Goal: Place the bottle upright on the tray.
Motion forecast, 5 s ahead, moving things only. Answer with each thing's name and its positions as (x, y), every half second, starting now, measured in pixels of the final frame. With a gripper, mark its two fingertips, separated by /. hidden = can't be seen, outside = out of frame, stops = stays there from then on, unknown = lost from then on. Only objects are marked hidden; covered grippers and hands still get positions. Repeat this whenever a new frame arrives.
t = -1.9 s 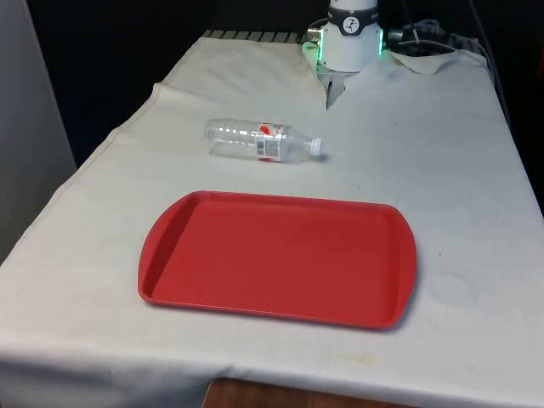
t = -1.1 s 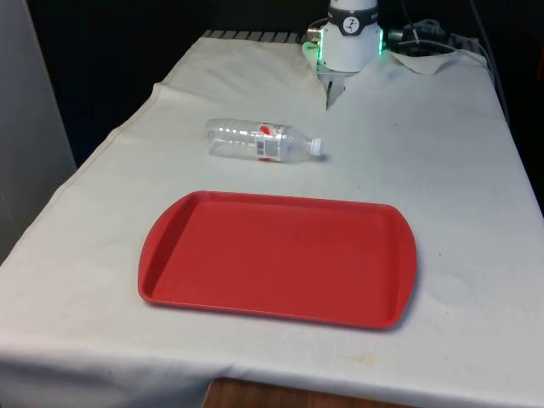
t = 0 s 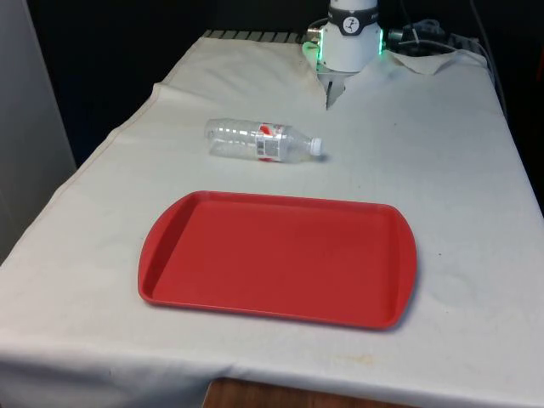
black two-finger gripper: outside outside outside (309, 6)/(368, 3) (299, 14)/(355, 9) (285, 21)/(340, 14) (269, 28)/(323, 20) (263, 36)/(314, 26) (265, 44)/(314, 33) (267, 53)/(314, 40) (268, 60)/(312, 47)

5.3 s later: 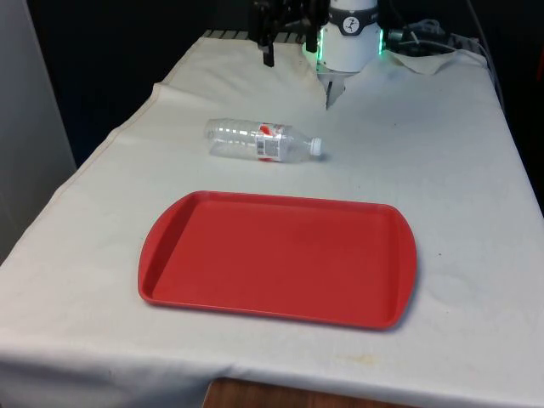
black two-finger gripper: (269, 65)/(311, 51) (270, 73)/(309, 58) (270, 81)/(307, 66) (271, 88)/(305, 72) (271, 91)/(302, 74) (270, 92)/(298, 74) (270, 94)/(296, 76) (272, 97)/(293, 78) (277, 98)/(295, 79) (282, 99)/(299, 80) (282, 99)/(298, 81)

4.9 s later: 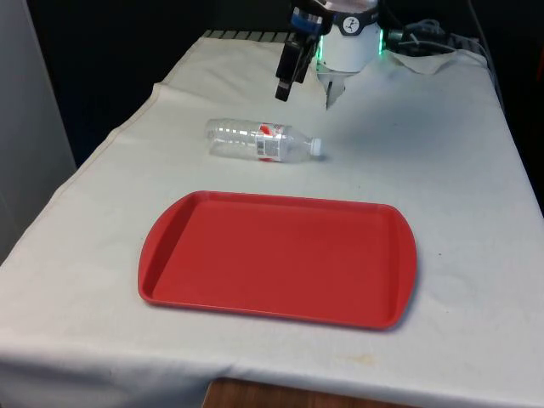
black two-finger gripper: (281, 99)/(298, 81) (282, 99)/(298, 82) (282, 105)/(298, 85) (279, 110)/(294, 89) (275, 113)/(290, 92) (271, 117)/(286, 96) (269, 122)/(283, 100) (267, 128)/(280, 106) (265, 133)/(279, 110) (265, 137)/(280, 114) (263, 140)/(279, 116)

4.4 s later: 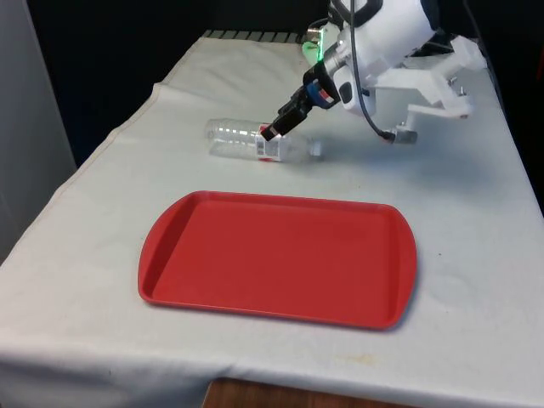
black two-finger gripper: (265, 136)/(280, 113) (264, 139)/(279, 116) (262, 142)/(278, 118) (260, 146)/(277, 122) (259, 144)/(276, 120) (259, 145)/(276, 121) (260, 150)/(278, 125) (261, 150)/(279, 127) (261, 148)/(277, 127) (260, 146)/(275, 128) (261, 142)/(273, 128)

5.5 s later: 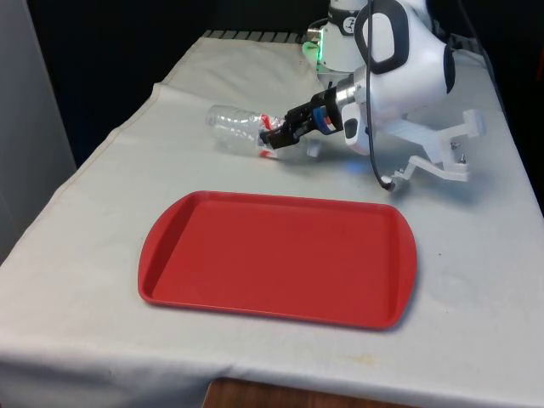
clear plastic bottle: (260, 134) (258, 129) (256, 123) (256, 117) (255, 110) (256, 103) (257, 100) (257, 99) (256, 100) (256, 97) (257, 89)
black two-finger gripper: (263, 138)/(272, 127) (261, 133)/(271, 123) (260, 128)/(269, 117) (259, 121)/(268, 111) (259, 114)/(268, 104) (259, 108)/(269, 98) (259, 105)/(269, 95) (259, 104)/(269, 94) (259, 104)/(268, 94) (259, 101)/(268, 91) (259, 92)/(269, 82)

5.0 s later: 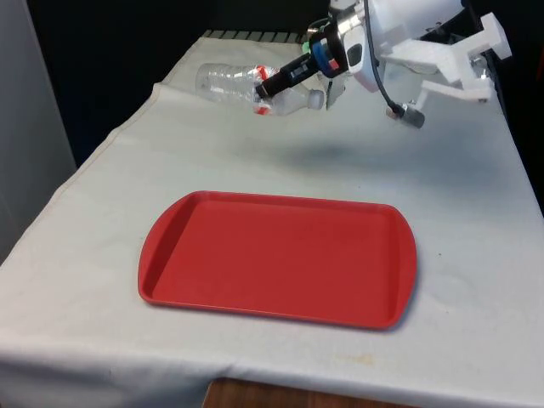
clear plastic bottle: (257, 89) (258, 82) (258, 76) (259, 72) (261, 69) (263, 66) (265, 63) (268, 63) (271, 65) (273, 68) (274, 72)
black two-finger gripper: (259, 92)/(269, 82) (259, 84)/(269, 75) (260, 78)/(269, 70) (261, 72)/(270, 65) (262, 69)/(272, 62) (264, 66)/(274, 59) (266, 63)/(276, 57) (269, 62)/(279, 57) (271, 63)/(282, 59) (272, 66)/(284, 62) (273, 69)/(284, 65)

